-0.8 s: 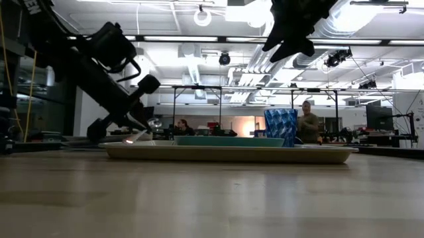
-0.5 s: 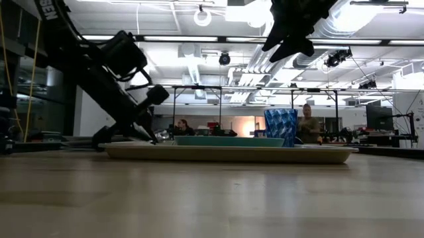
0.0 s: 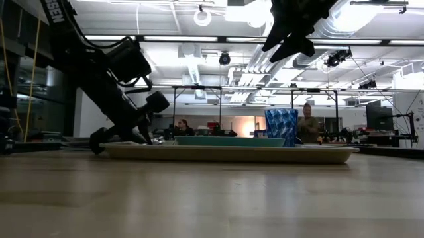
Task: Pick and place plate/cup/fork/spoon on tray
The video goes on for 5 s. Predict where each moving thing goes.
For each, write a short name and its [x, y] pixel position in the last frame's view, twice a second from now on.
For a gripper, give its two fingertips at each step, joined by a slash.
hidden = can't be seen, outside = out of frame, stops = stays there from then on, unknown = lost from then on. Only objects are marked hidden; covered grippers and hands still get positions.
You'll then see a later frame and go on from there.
robot's left gripper: [152, 146]/[152, 146] [152, 147]/[154, 146] [148, 147]/[156, 142] [158, 118]/[164, 114] [153, 1]/[152, 0] outside outside [97, 18]/[97, 18] stops
robot's right gripper: [264, 51]/[270, 61] [264, 52]/[271, 62] [264, 52]/[271, 62] [262, 50]/[269, 60] [275, 41]/[278, 52] [284, 19]/[284, 20] [285, 6]/[285, 6] outside [349, 3]/[349, 3] [338, 58]/[338, 58] [333, 60]/[333, 60]

